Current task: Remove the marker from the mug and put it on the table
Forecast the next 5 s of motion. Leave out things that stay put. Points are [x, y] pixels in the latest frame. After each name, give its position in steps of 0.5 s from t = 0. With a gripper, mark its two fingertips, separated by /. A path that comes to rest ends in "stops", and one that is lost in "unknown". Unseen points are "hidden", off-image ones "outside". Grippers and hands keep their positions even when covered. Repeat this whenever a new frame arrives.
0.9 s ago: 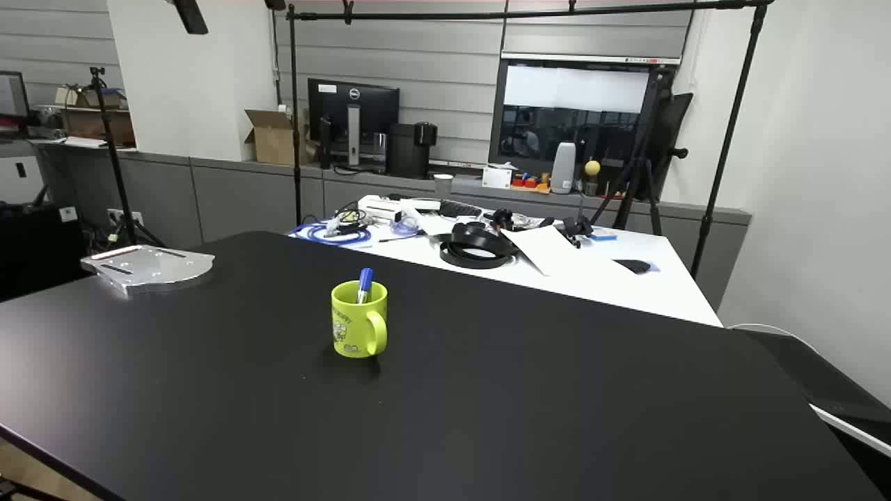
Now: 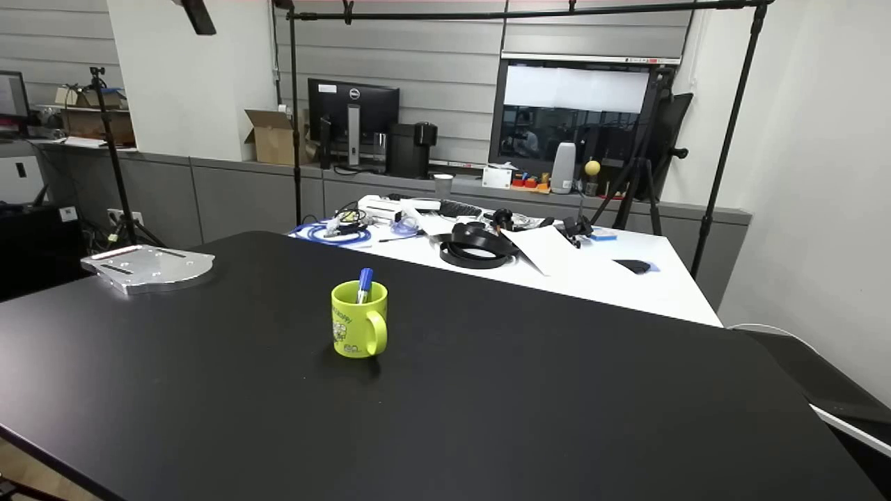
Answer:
blue marker: [359, 309] [359, 309] [359, 309] [359, 309] [359, 309] [359, 309] [359, 309] [359, 309] [360, 308] [362, 301] [363, 287]
gripper: [284, 5]/[212, 30] [403, 51]/[335, 84] [421, 89]/[354, 115] [417, 169]/[356, 180] [389, 220]/[339, 213] [385, 234]/[336, 226] [392, 266]/[341, 260] [395, 273]/[343, 271] [391, 272]/[354, 271] [380, 276]/[368, 276] [378, 271]/[366, 271]

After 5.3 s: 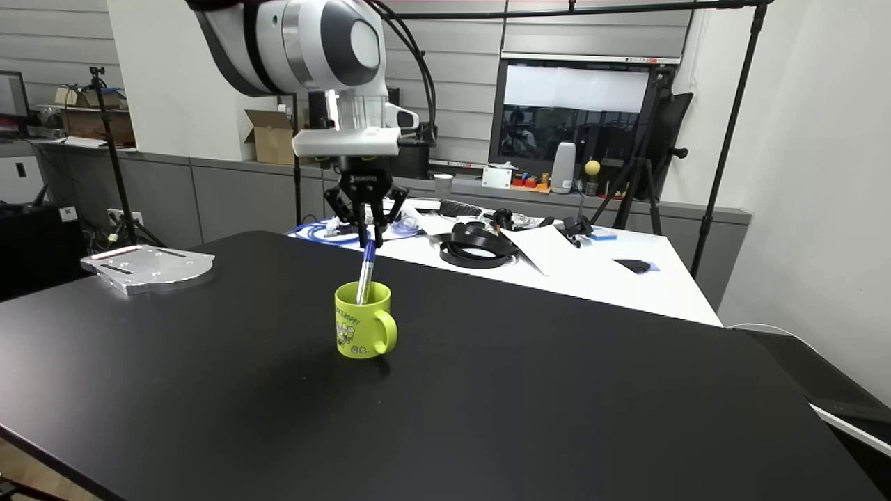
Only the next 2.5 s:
blue marker: [365, 277] [342, 268] [319, 259] [305, 279] [293, 306] [291, 341]
gripper: [378, 246]/[366, 246] [352, 206]/[339, 206] [337, 221]/[324, 220] [327, 257]/[314, 255] [312, 274]/[298, 272] [313, 286]/[282, 282]

